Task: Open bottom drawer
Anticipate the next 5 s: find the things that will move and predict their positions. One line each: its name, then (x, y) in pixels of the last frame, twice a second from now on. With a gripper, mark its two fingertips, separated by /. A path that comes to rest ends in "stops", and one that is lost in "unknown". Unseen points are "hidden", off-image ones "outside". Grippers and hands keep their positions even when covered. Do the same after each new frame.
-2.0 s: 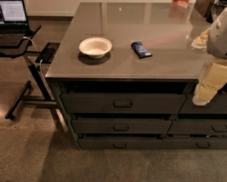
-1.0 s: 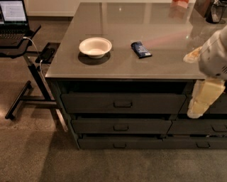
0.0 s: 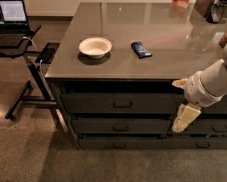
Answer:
robot gripper: (173, 84)/(175, 130) (170, 93)/(169, 139) (168, 102)/(163, 148) (166, 109)/(158, 154) (165, 109)/(155, 152) (163, 108)/(153, 150) (157, 112)/(154, 154) (156, 119)/(156, 158) (155, 122)/(156, 160) (154, 125)/(154, 162) (153, 130)/(152, 164)

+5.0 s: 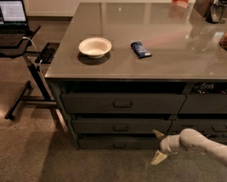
robot gripper: (153, 130)/(152, 164) (149, 136)/(148, 168) (145, 139)/(143, 170) (143, 138)/(141, 168) (143, 135)/(139, 164) (144, 134)/(138, 160) (144, 134)/(138, 157) (142, 134)/(136, 160) (140, 134)/(135, 156) (139, 136)/(135, 148) (138, 136)/(136, 146)

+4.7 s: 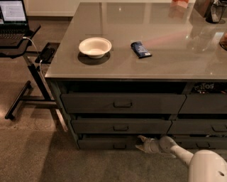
dark gray drawer: (120, 141) (120, 142) (120, 142) (120, 143) (120, 143) (119, 144) (119, 144) (119, 145) (119, 145) stops
robot gripper: (138, 136)/(136, 146) (138, 136)/(136, 146) (138, 137)/(136, 147) (138, 138)/(136, 148) (138, 139)/(136, 149) (139, 141)/(137, 150) (139, 141)/(137, 150) (139, 141)/(137, 151) (140, 143)/(138, 152) (141, 144)/(139, 154) (142, 146)/(140, 156)

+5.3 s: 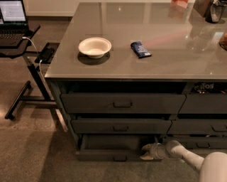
dark gray drawer: (119, 148) (119, 148) (119, 149) (119, 149) (119, 148) (119, 149) (118, 151) stops
robot gripper: (142, 148)/(140, 157) (142, 149)/(141, 158) (143, 150)/(141, 160) (144, 148)/(142, 161) (147, 144)/(143, 165) (146, 150)/(144, 164) (146, 155)/(144, 165) (146, 156)/(144, 166) (146, 156)/(145, 166) (146, 157)/(145, 166) (148, 154)/(146, 170)

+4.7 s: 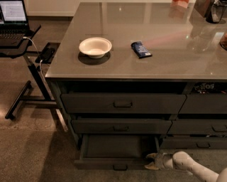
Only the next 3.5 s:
dark gray drawer: (118, 152) (118, 152) (118, 153) (118, 154) (117, 156) stops
robot gripper: (146, 157)/(145, 166) (149, 152)/(147, 172) (150, 154)/(148, 172) (150, 159)/(148, 171) (150, 164)/(149, 175) stops

